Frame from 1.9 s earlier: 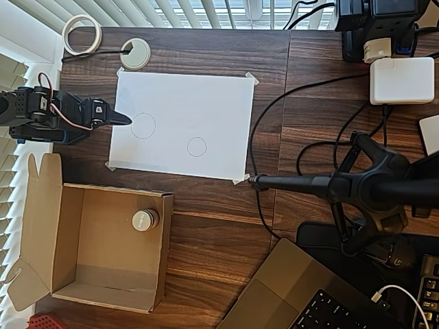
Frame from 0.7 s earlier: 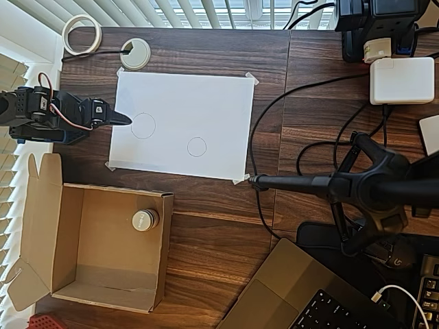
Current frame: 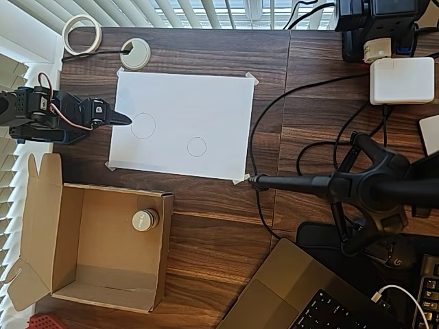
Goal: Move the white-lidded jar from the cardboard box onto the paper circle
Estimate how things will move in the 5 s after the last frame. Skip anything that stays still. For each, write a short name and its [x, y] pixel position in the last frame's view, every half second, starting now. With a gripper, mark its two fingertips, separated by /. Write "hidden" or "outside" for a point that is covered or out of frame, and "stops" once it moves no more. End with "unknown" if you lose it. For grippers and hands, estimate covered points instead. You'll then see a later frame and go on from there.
gripper: [131, 123]/[131, 123] [131, 123]/[131, 123] [131, 123]/[131, 123] [134, 124]/[138, 119] [129, 128]/[136, 120] [116, 163]/[128, 152] [104, 221]/[123, 208] [129, 243]/[148, 229] [144, 237]/[161, 221] [143, 232]/[159, 216] [141, 232]/[156, 216]

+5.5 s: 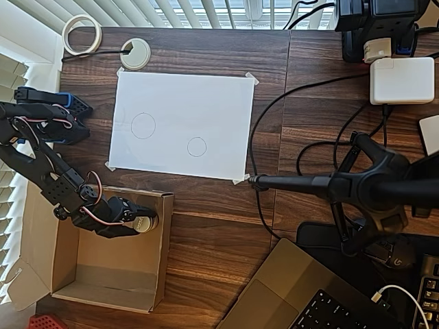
white-lidded jar: [145, 221] [131, 208] [122, 200] [123, 202] [128, 210] [134, 218] [136, 221] stops
gripper: [141, 232]/[154, 219] [136, 232]/[142, 224] [118, 233]/[124, 227] [122, 234]/[128, 228] [129, 235]/[135, 230] [130, 235]/[136, 230] [130, 241]/[135, 237] [112, 250]/[117, 247] [106, 256]/[121, 246] [114, 254]/[142, 228] [130, 240]/[152, 215]

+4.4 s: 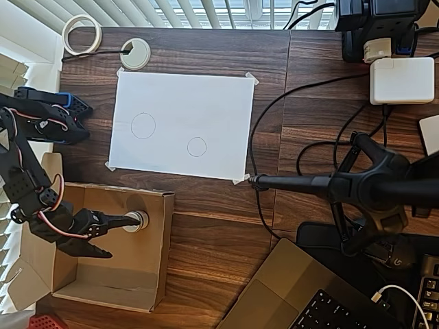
white-lidded jar: [135, 221] [135, 221] [135, 221] [135, 221] [135, 222] [135, 222] [138, 215] [156, 188] [174, 161] [188, 146] [194, 147]
gripper: [110, 256]/[139, 231] [129, 243]/[151, 217] [131, 237]/[150, 213] [131, 235]/[148, 213] [134, 232]/[146, 217] [135, 232]/[146, 217] [122, 238]/[135, 223] [148, 183]/[159, 165] [169, 155]/[178, 139] [188, 155]/[198, 139] [194, 156]/[203, 141]

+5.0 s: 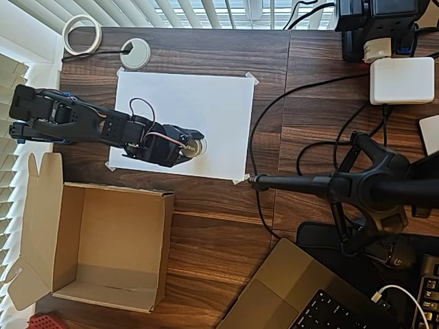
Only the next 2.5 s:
gripper: [194, 156]/[203, 141] [192, 156]/[200, 140] [193, 159]/[201, 143] [193, 159]/[201, 141] [193, 157]/[203, 133] [176, 150]/[187, 124]

